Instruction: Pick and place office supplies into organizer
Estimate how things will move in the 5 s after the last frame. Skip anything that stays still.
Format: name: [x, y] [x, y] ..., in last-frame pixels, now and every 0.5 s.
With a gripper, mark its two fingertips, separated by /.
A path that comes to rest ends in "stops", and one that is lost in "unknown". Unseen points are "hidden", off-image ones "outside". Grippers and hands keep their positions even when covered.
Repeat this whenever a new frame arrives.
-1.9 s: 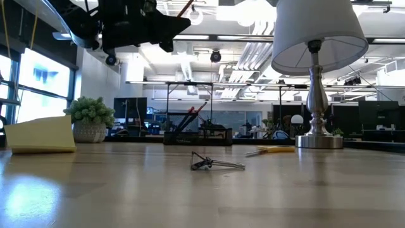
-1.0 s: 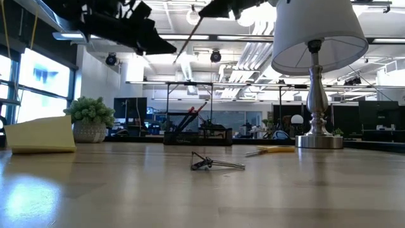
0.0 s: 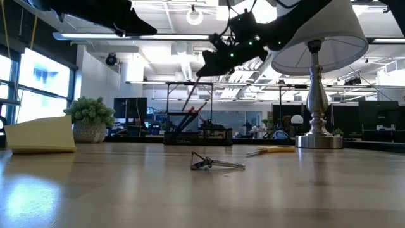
red pencil: [191, 93] [192, 104] [192, 113] [192, 114] [191, 114] [190, 115] [189, 115] [188, 115] [188, 115] [188, 100] [188, 104]
robot's right gripper: [196, 75]/[197, 75] [195, 85]/[196, 86] [193, 84]/[195, 85] [200, 83]/[203, 84] [203, 95]/[207, 95] [207, 98]/[208, 98] [204, 95]/[207, 96] [202, 100]/[205, 100] [202, 100]/[203, 100] [206, 84]/[206, 84] [197, 85]/[197, 85]

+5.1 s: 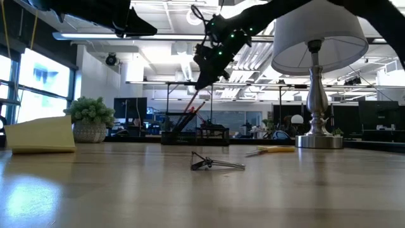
robot's left gripper: [154, 32]/[156, 31] [154, 33]/[156, 32] [153, 34]/[156, 33] [153, 37]/[155, 36] [144, 44]/[145, 42] [137, 55]/[137, 52] [128, 54]/[125, 48] [76, 97]/[75, 96] [39, 132]/[39, 132] [50, 136]/[49, 137] [53, 138]/[53, 138]
robot's right gripper: [196, 89]/[196, 89] [191, 93]/[192, 93] [192, 90]/[195, 91] [192, 77]/[195, 80] [214, 91]/[215, 93] [237, 90]/[236, 92] [241, 97]/[240, 97] [248, 101]/[246, 101] [253, 103]/[249, 103] stops

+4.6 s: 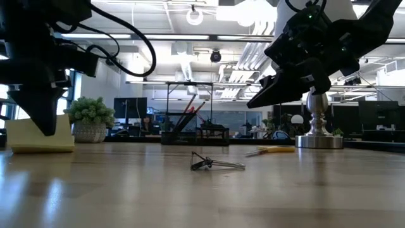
yellow sticky note pad: [40, 136] [42, 139] [44, 141] [46, 146] [59, 143] [66, 139] [67, 138] [70, 138] [98, 134] [171, 122] [188, 109]
robot's left gripper: [53, 135]/[53, 135] [54, 140]/[53, 141] [54, 145]/[52, 147] [54, 146]/[50, 150] [118, 111]/[114, 110] [89, 100]/[87, 99] [80, 105]/[63, 91] [75, 149]/[60, 152] [77, 147]/[74, 147] [168, 107]/[168, 107] [199, 90]/[199, 90]
robot's right gripper: [251, 105]/[248, 105] [251, 105]/[248, 105] [251, 105]/[248, 106] [251, 105]/[248, 106] [253, 92]/[248, 94] [246, 62]/[241, 63] [226, 86]/[221, 86] [226, 89]/[222, 90] [225, 90]/[221, 90] [231, 91]/[226, 90] [226, 90]/[222, 86]

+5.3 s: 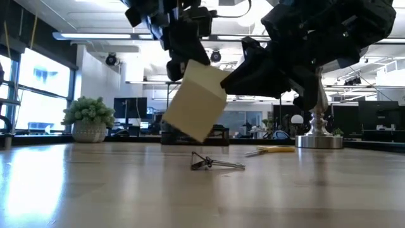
yellow sticky note pad: [197, 101] [240, 128] [268, 146] [269, 145] [269, 144] [266, 145] [268, 145] [267, 146] [267, 148] [268, 149] [270, 149]
robot's left gripper: [208, 68]/[208, 68] [228, 41]/[228, 41] [207, 64]/[207, 64] [208, 80]/[208, 80] [227, 123]/[227, 123] [243, 124]/[243, 124] [243, 147]/[243, 147] [242, 159]/[242, 159] [241, 160]/[241, 160] [243, 158]/[243, 158] [245, 156]/[245, 156]
robot's right gripper: [226, 90]/[222, 85] [222, 89]/[217, 78] [237, 106]/[234, 98] [280, 125]/[277, 126] [283, 135]/[278, 137] [279, 132]/[275, 133] [280, 130]/[277, 132] [280, 147]/[277, 148] [279, 139]/[275, 141] [289, 142]/[286, 147] [296, 152]/[297, 158]

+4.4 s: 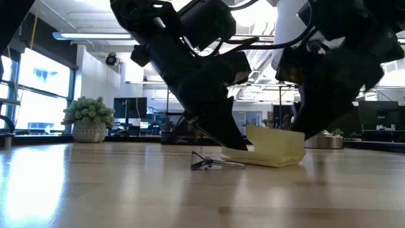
yellow sticky note pad: [267, 149] [270, 149] [273, 149] [275, 149] [277, 151] [269, 133] [241, 98] [220, 99] [215, 112] [213, 119] [212, 125]
robot's left gripper: [242, 159]/[242, 159] [245, 156]/[245, 156] [257, 159]/[257, 159] [258, 158]/[258, 158] [257, 158]/[257, 158] [232, 125]/[232, 125] [205, 48]/[205, 48] [190, 38]/[190, 38] [173, 24]/[173, 24] [163, 8]/[163, 8] [163, 10]/[163, 10]
robot's right gripper: [288, 145]/[285, 149] [294, 150]/[294, 155] [290, 148]/[291, 154] [279, 138]/[281, 146] [282, 155]/[283, 160] [283, 135]/[283, 135] [243, 91]/[243, 91] [219, 93]/[219, 93] [209, 111]/[209, 111] [210, 119]/[210, 119] [212, 121]/[212, 120]

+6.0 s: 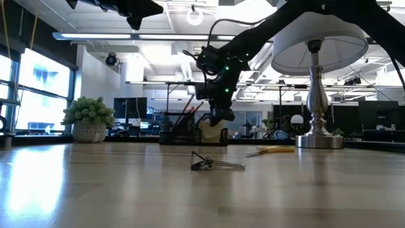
yellow sticky note pad: [211, 131] [211, 133] [211, 135] [211, 137] [211, 138] [211, 138] [212, 139] [214, 140] stops
robot's right gripper: [211, 126]/[211, 124] [209, 122]/[209, 121] [209, 125]/[209, 125] [209, 126]/[209, 125] [212, 130]/[211, 130] [210, 127]/[210, 127] [209, 128]/[209, 128] [214, 140]/[214, 140] [207, 124]/[207, 124] [225, 112]/[225, 112] [254, 107]/[254, 107]

